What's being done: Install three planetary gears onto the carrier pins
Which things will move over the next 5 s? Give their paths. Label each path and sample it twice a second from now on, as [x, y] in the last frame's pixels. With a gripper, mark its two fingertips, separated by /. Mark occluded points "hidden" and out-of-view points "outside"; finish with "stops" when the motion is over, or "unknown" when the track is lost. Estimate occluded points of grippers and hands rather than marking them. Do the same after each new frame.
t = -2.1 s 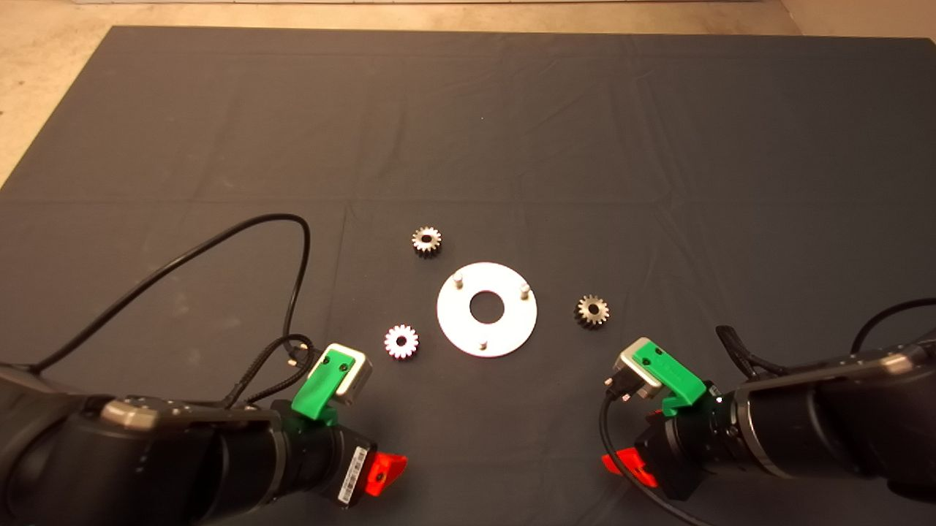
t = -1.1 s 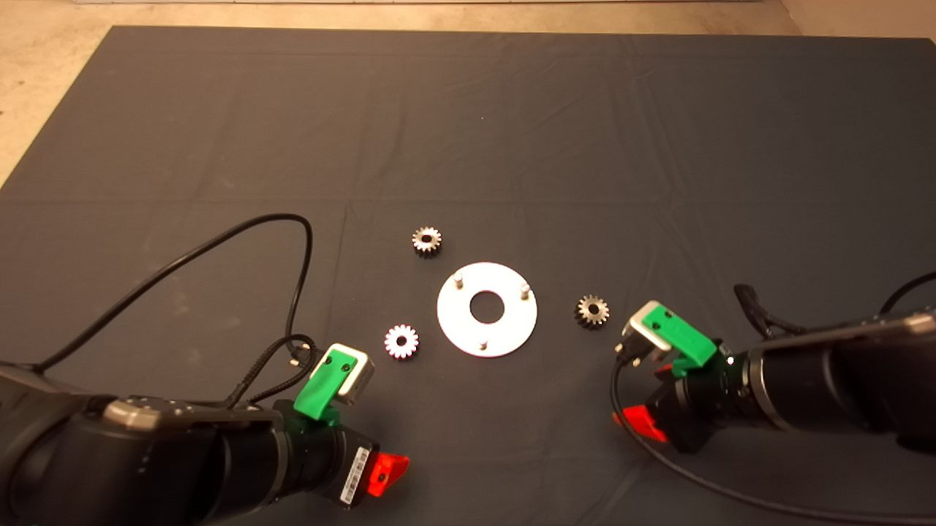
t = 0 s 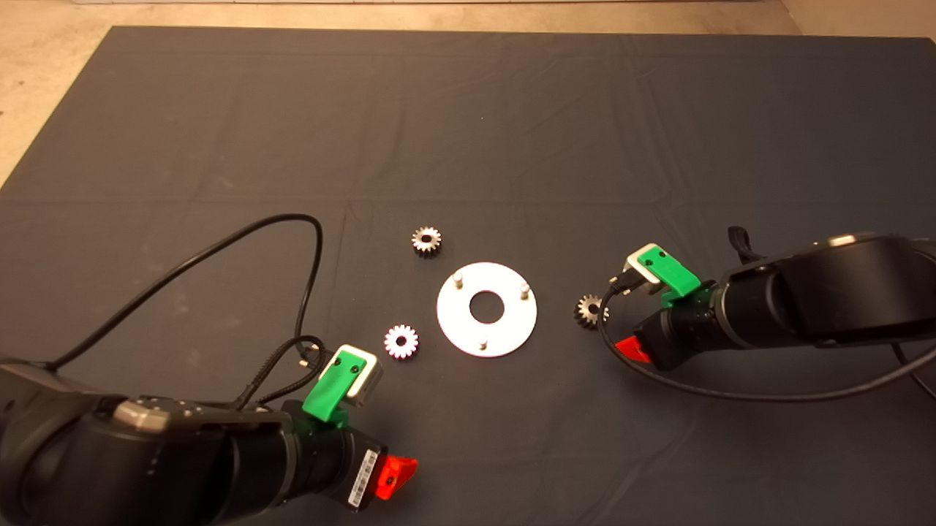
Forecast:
robot's right gripper: [619, 345]/[659, 320] [581, 337]/[620, 311] [580, 334]/[618, 309] [584, 338]/[623, 312] [591, 337]/[630, 312] [595, 324]/[634, 301] [592, 320]/[631, 298] [582, 323]/[621, 299] [583, 328]/[622, 306] [575, 324]/[614, 304] [575, 322]/[609, 305]

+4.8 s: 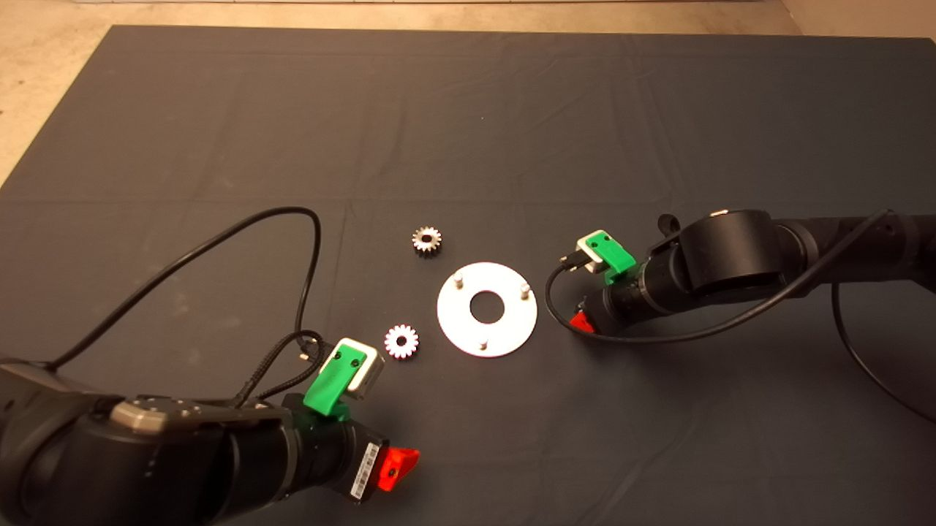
small metal gear: [592, 311] [592, 311] [592, 311] [592, 311] [592, 311] [593, 311] [590, 284] [555, 268] [543, 270] [532, 272] [530, 280]
robot's right gripper: [576, 323]/[613, 304] [578, 321]/[608, 306] [579, 319]/[602, 307] [581, 319]/[601, 308] [581, 318]/[600, 308] [582, 320]/[599, 310] [588, 264]/[607, 253] [540, 280]/[558, 266] [532, 276]/[550, 263] [525, 277]/[543, 265] [523, 291]/[541, 278]

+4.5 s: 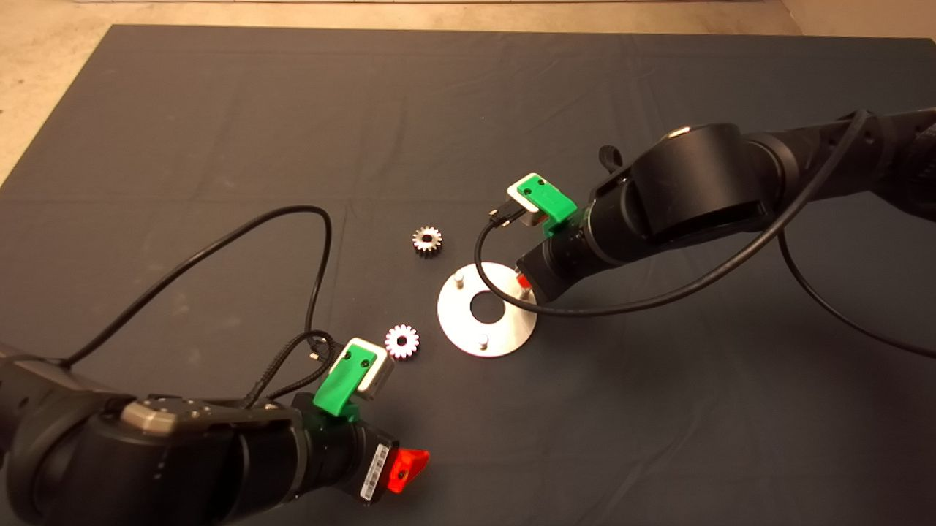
small metal gear: [531, 272] [530, 280] [528, 289] stops
robot's right gripper: [525, 278]/[542, 265] [523, 292]/[541, 279] stops

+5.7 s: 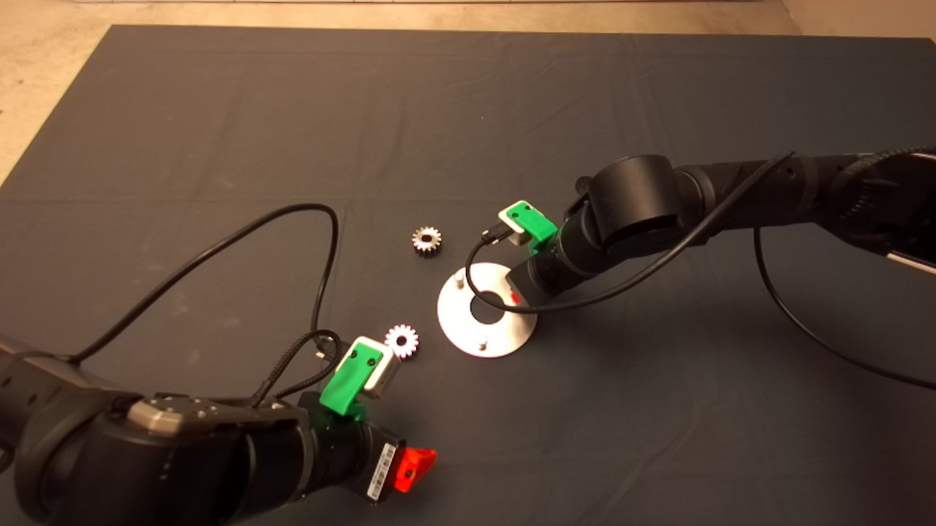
robot's left gripper: [356, 419]/[425, 453] [356, 419]/[425, 453] [360, 420]/[429, 454] [361, 420]/[431, 455] [361, 420]/[431, 455] [361, 420]/[431, 455] [361, 420]/[431, 455] [360, 420]/[430, 454] [359, 418]/[428, 452] [343, 398]/[411, 434] [339, 372]/[405, 413]
robot's right gripper: [518, 294]/[535, 284] [518, 295]/[535, 284] [517, 297]/[536, 285] [516, 300]/[537, 286] [513, 301]/[540, 284] [511, 304]/[544, 281] [509, 311]/[545, 285] [564, 296]/[600, 262] [703, 336]/[746, 311] [662, 427]/[697, 394] [681, 426]/[718, 393]

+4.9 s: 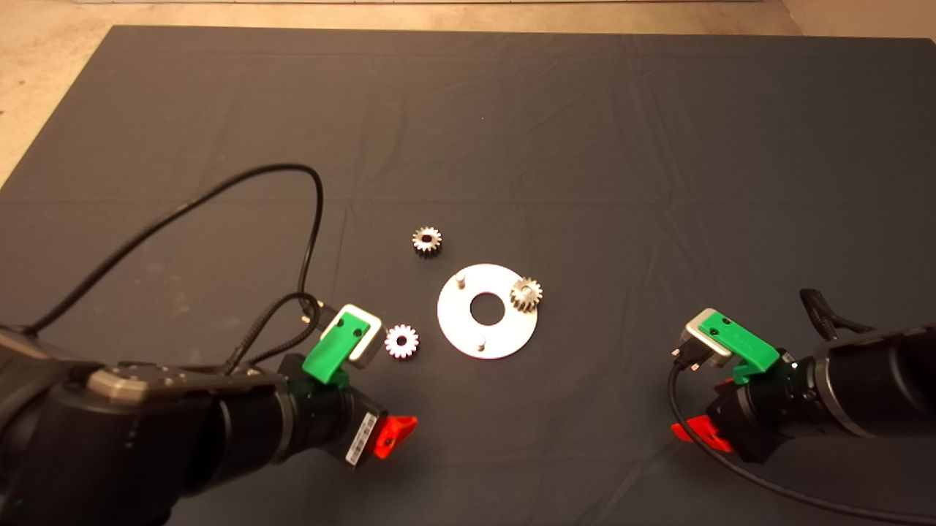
robot's left gripper: [339, 382]/[406, 421] [328, 353]/[393, 398] [330, 358]/[392, 404] [332, 350]/[393, 393] [338, 338]/[396, 376] [346, 334]/[404, 372] [359, 329]/[416, 367] [376, 331]/[432, 370] [381, 331]/[437, 368] [384, 331]/[438, 368] [384, 331]/[432, 363]
robot's right gripper: [678, 427]/[715, 394] [686, 426]/[724, 393] [686, 426]/[724, 393] [692, 425]/[730, 393] [700, 425]/[739, 393] [700, 425]/[739, 393] [710, 424]/[750, 393] [726, 424]/[766, 393] stops

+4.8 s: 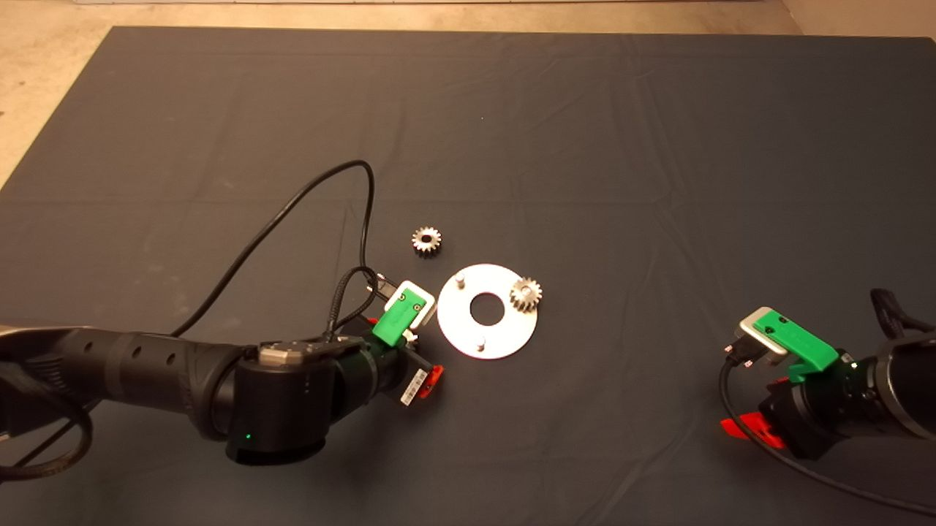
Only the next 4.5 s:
small metal gear: [401, 342] [401, 342] [401, 341] [402, 341] [402, 340] [402, 341] [404, 343] [417, 357] [435, 361] [457, 361]
robot's left gripper: [384, 331]/[435, 365] [380, 331]/[425, 361] [380, 332]/[418, 357] [383, 334]/[415, 354] [388, 336]/[413, 352] [391, 338]/[411, 351] [394, 341]/[411, 353] [405, 353]/[422, 365] [434, 367]/[449, 381] [453, 360]/[468, 374]

